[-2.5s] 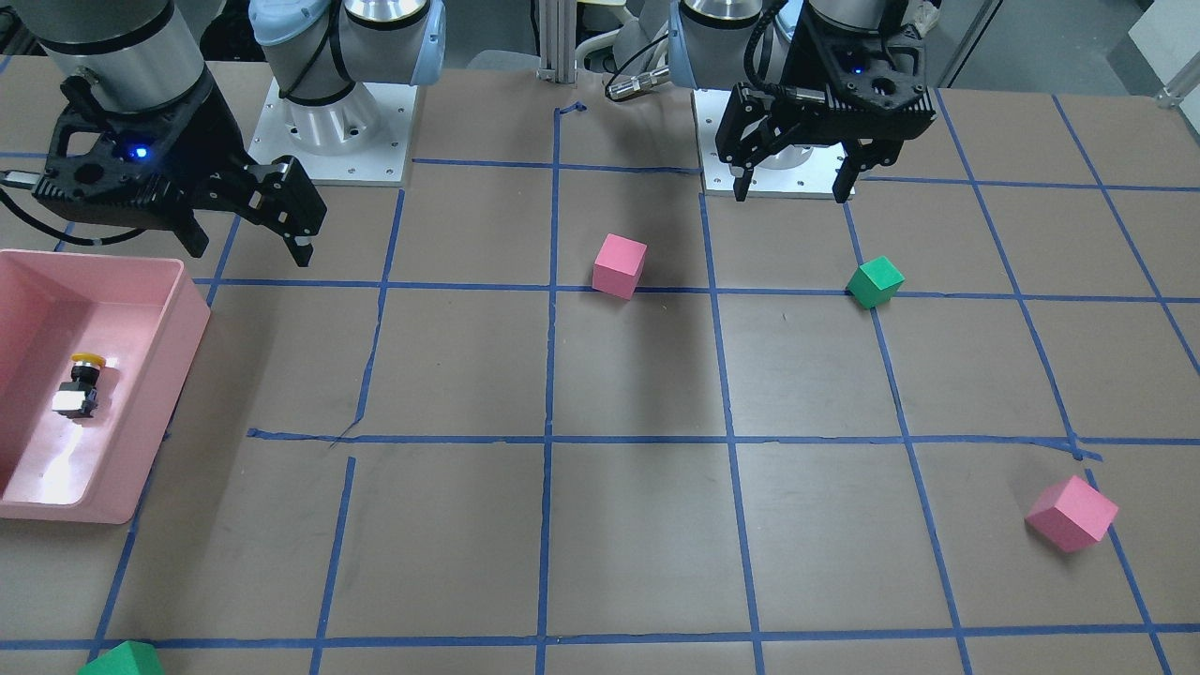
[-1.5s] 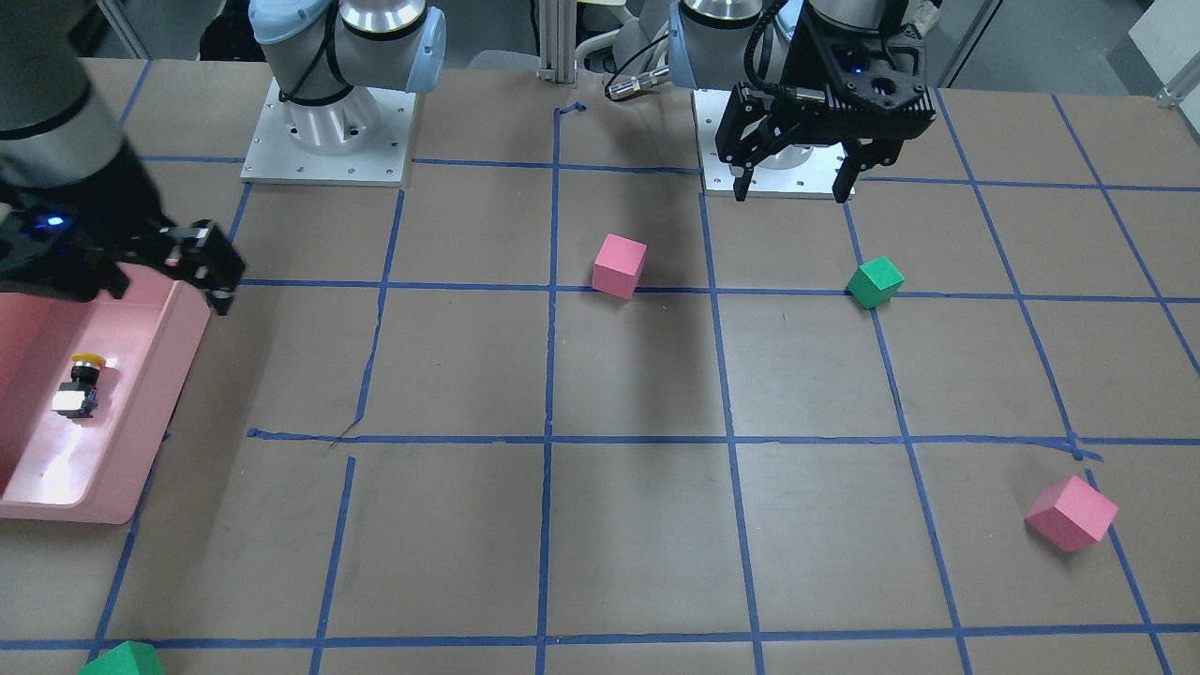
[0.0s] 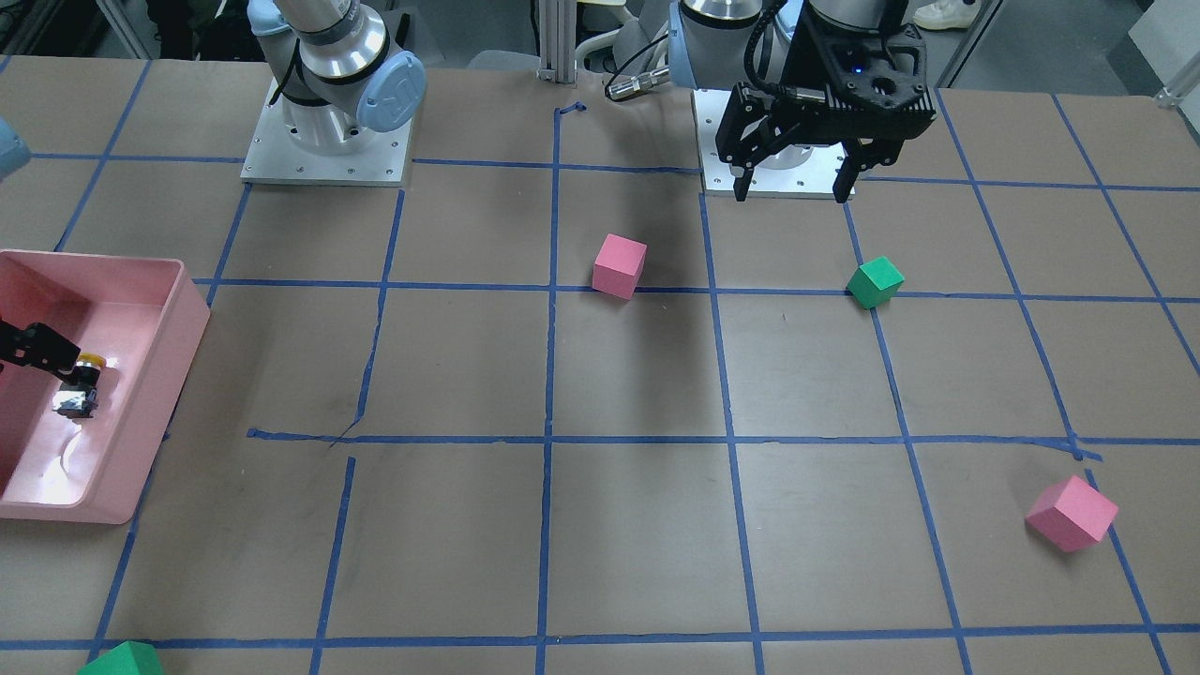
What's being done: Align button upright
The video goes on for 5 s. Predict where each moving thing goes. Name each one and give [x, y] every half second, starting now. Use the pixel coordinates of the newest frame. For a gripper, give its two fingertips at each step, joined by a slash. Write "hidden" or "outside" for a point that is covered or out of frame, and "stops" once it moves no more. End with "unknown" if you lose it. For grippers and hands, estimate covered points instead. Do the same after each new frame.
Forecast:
black push button with yellow cap: [79, 386] [79, 386] [79, 386] [79, 386] [80, 386] [82, 386] [85, 389] [89, 392] [154, 394] [358, 396] [562, 397]
robot's right gripper: [77, 380]/[5, 376] [81, 385]/[9, 381] [85, 395]/[15, 392] [109, 395]/[42, 393] [123, 394]/[59, 392] [113, 394]/[74, 393] [93, 394]/[64, 393] [61, 386]/[27, 387] [189, 391]/[151, 400] [469, 373]/[437, 388] [605, 386]/[576, 396]

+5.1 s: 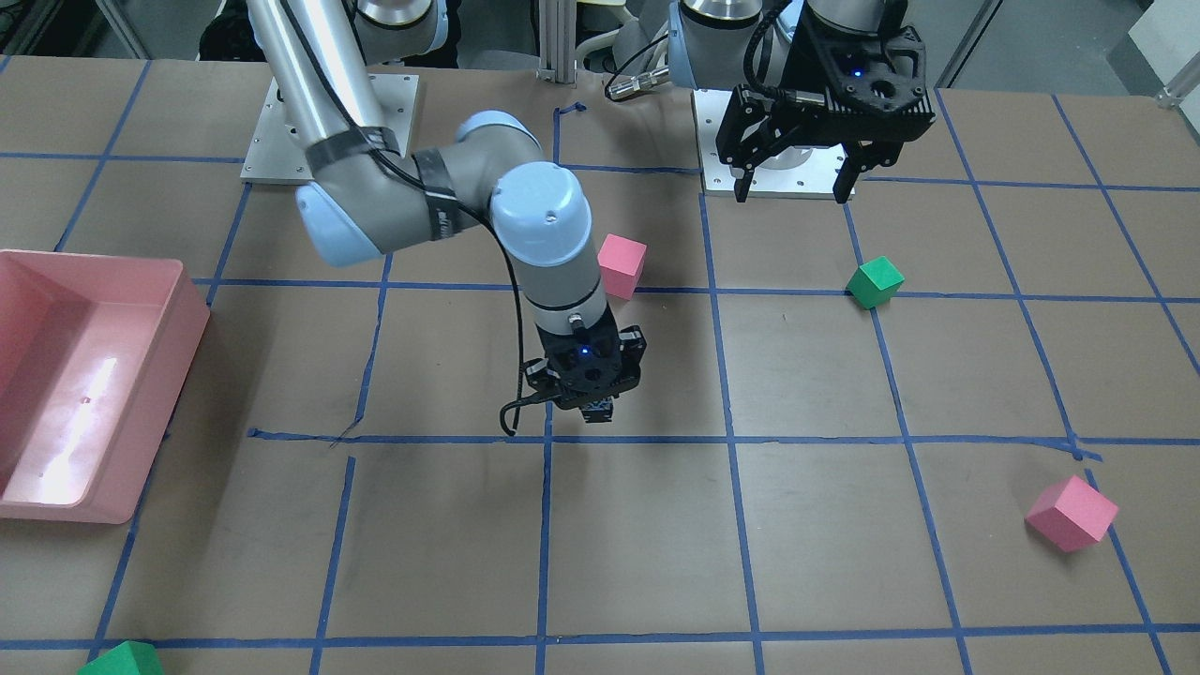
robot's left gripper: [832, 197]/[741, 197] [832, 197]/[741, 197] [832, 197]/[741, 197] [833, 197]/[742, 197] [844, 188]/[750, 188] [821, 236]/[732, 238] [752, 291]/[671, 296] [693, 322]/[621, 328] [664, 342]/[601, 348] [643, 362]/[590, 367] [628, 366]/[577, 371]
robot's right gripper: [614, 390]/[585, 400] [618, 396]/[590, 403] [627, 390]/[583, 400] [586, 367]/[512, 379] [427, 320]/[343, 330] [374, 239]/[277, 250] [341, 207]/[235, 214] [328, 213]/[222, 216] [333, 221]/[230, 224] stops

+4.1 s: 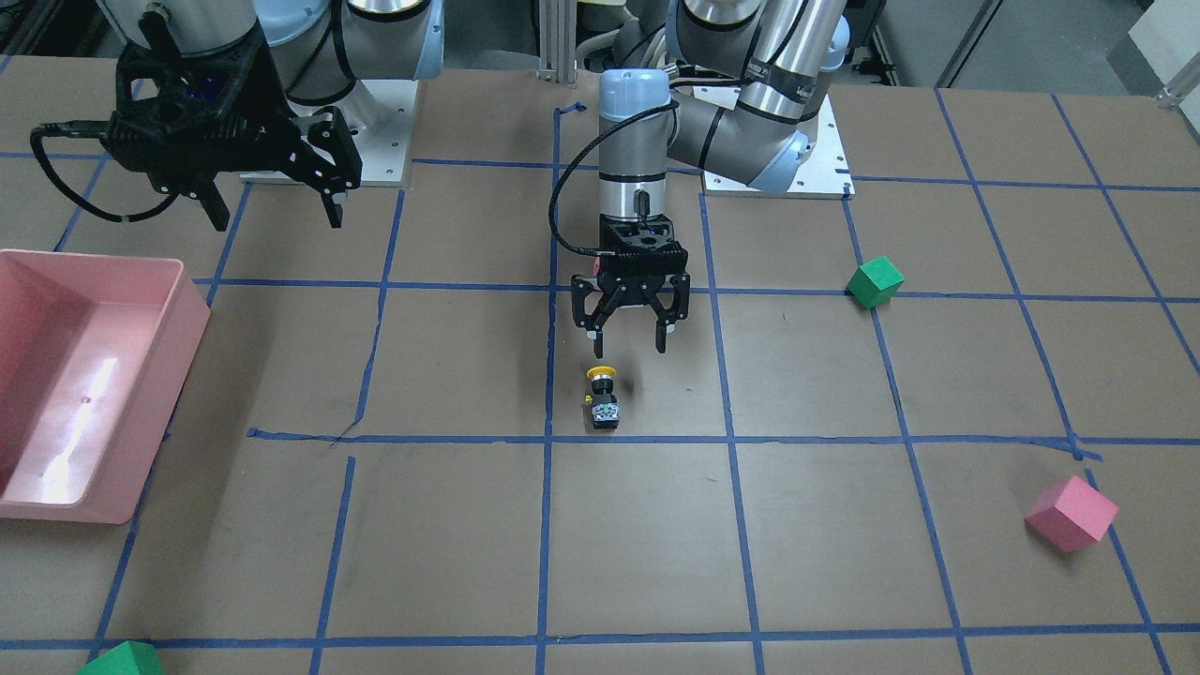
black push button with yellow cap: [602, 398] [602, 398] [602, 398] [602, 398] [599, 400] [593, 406] [587, 412] [558, 384] [545, 385] [544, 408] [544, 422]
robot's left gripper: [658, 349]/[599, 354] [636, 362]/[583, 367] [627, 370]/[577, 375] [623, 385]/[576, 390] [614, 389]/[585, 392] [616, 404]/[586, 408] [599, 393]/[570, 403] [557, 351]/[537, 372] [543, 370]/[527, 394] [545, 394]/[531, 419] [559, 387]/[532, 436]

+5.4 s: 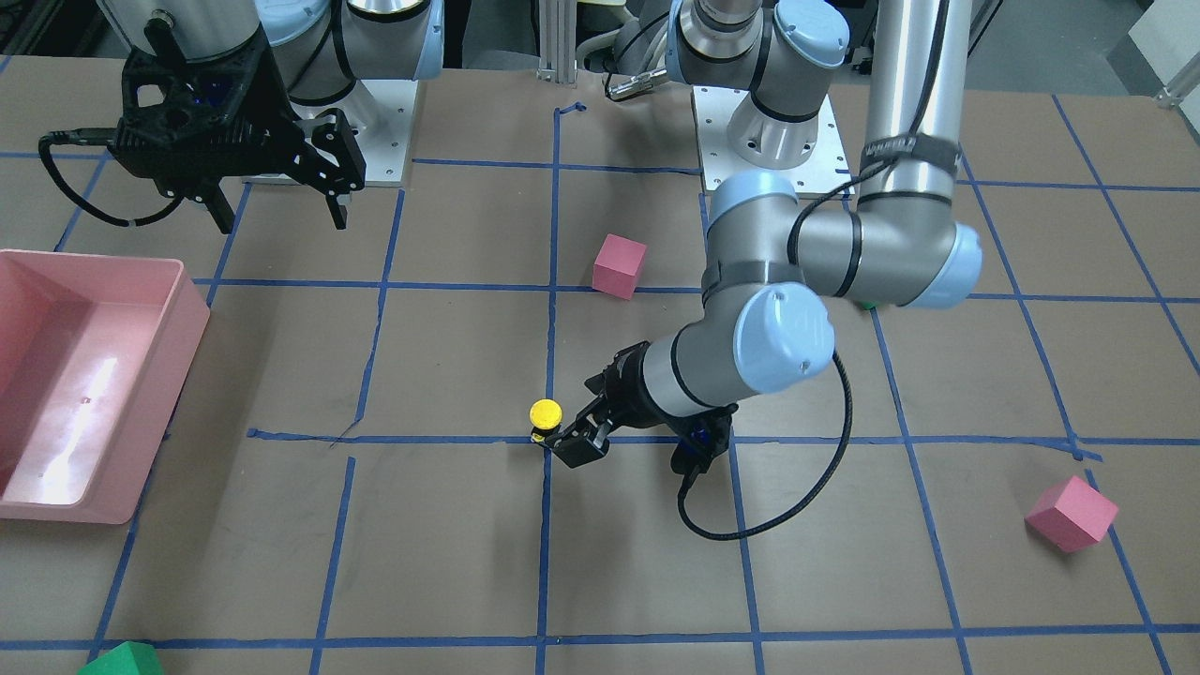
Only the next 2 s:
robot's left gripper: [587, 388]/[552, 442] [651, 323]/[595, 356] [775, 270]/[686, 265] [791, 241]/[700, 227] [798, 232]/[705, 219]

